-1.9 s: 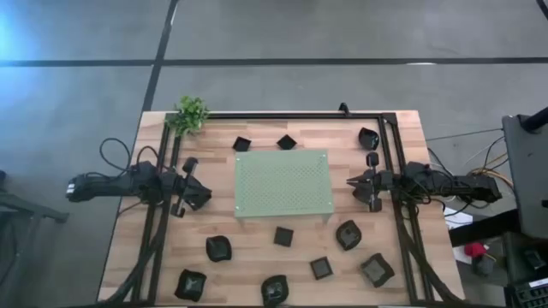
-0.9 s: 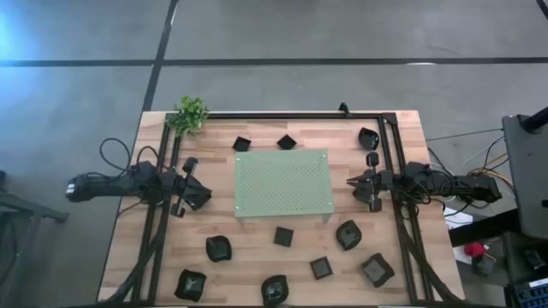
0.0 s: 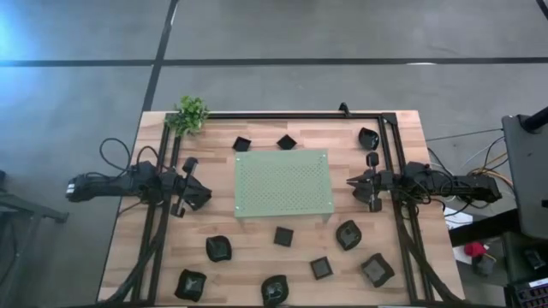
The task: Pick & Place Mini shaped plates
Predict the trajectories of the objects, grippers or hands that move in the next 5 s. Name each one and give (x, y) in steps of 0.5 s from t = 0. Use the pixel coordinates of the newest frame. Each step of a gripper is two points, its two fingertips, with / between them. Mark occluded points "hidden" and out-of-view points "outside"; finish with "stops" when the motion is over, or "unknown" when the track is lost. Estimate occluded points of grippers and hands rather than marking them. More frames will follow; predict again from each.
robot's right gripper: (346, 182)/(346, 181) (347, 182)/(347, 180) (353, 176)/(353, 174) (360, 142)/(361, 141) (360, 139)/(361, 139) (363, 144)/(364, 144) (365, 142)/(369, 142) (360, 145)/(366, 144) (358, 146)/(363, 145) stops

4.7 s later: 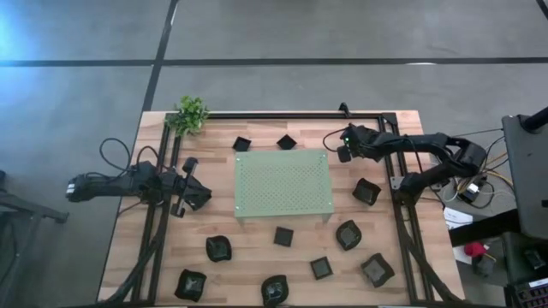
black leaf-shaped mini plate: (368, 139) (368, 139) (368, 139) (368, 139) (368, 139) (366, 139) (357, 143) (342, 150) (327, 158) (315, 171) (312, 179)
robot's right gripper: (356, 147)/(360, 146) (355, 142)/(359, 141) (358, 144)/(362, 143) (359, 145)/(362, 144) (362, 143)/(362, 143) (358, 143)/(358, 143) (354, 143)/(354, 143) (342, 148)/(342, 148) (328, 168)/(328, 168) (319, 185)/(319, 185) (315, 194)/(315, 194)

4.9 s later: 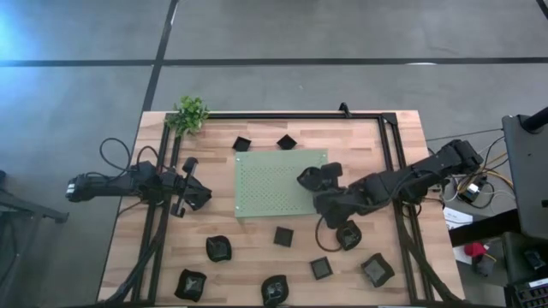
robot's left gripper: (213, 193)/(213, 193) (213, 193)/(213, 193) (213, 193)/(213, 193) (213, 193)/(213, 193) (213, 193)/(213, 193) (213, 193)/(212, 193) (213, 193)/(212, 193) (212, 174)/(212, 174) (214, 169)/(214, 169) (204, 172)/(204, 172) (202, 175)/(202, 175)
robot's right gripper: (316, 193)/(316, 192) (315, 195)/(315, 195) (315, 195)/(315, 195) (315, 195)/(315, 195) (316, 198)/(315, 191) (310, 196)/(310, 187) (315, 190)/(315, 181) (320, 186)/(321, 178) stops

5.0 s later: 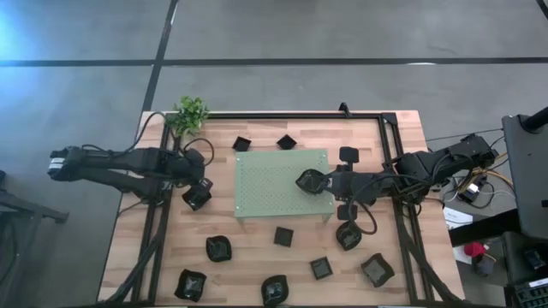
black wavy square mini plate: (197, 196) (197, 196) (197, 196) (197, 196) (197, 193) (197, 190) (197, 188) (197, 184) (200, 174) (207, 163) (233, 161)
robot's left gripper: (202, 175)/(202, 175) (201, 178)/(205, 180) (201, 184)/(205, 185) (204, 186)/(208, 185) (206, 189)/(210, 187) (205, 190)/(209, 189) (207, 190)/(207, 190) (199, 187)/(199, 187) (201, 176)/(201, 176) (213, 159)/(213, 160) (241, 157)/(241, 157)

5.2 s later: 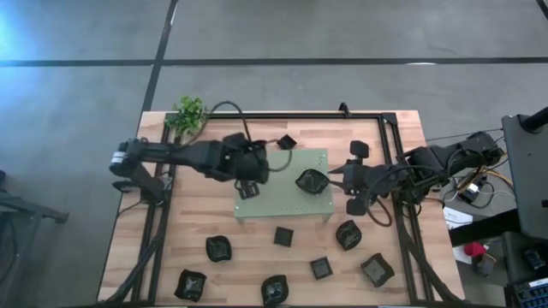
black wavy square mini plate: (247, 163) (274, 176) (277, 178) stops
robot's left gripper: (253, 165)/(253, 165) (269, 186)/(269, 186) (272, 189)/(272, 189) (272, 189)/(272, 189) (274, 188)/(274, 190) (276, 187)/(275, 190) (279, 184)/(279, 187) (261, 186)/(262, 189) (242, 177)/(243, 180) (209, 145)/(212, 147) (215, 145)/(217, 147)

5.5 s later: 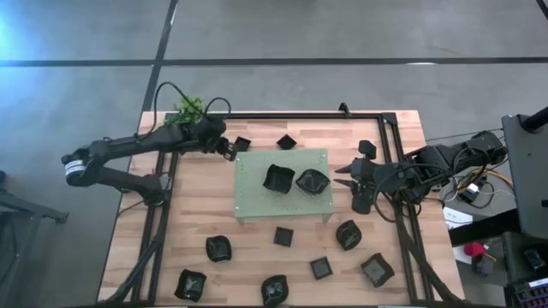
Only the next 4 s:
small black square plate: (241, 145) (241, 145) (241, 145) (241, 145) (242, 145) (242, 145) (242, 144) (238, 139) (234, 134)

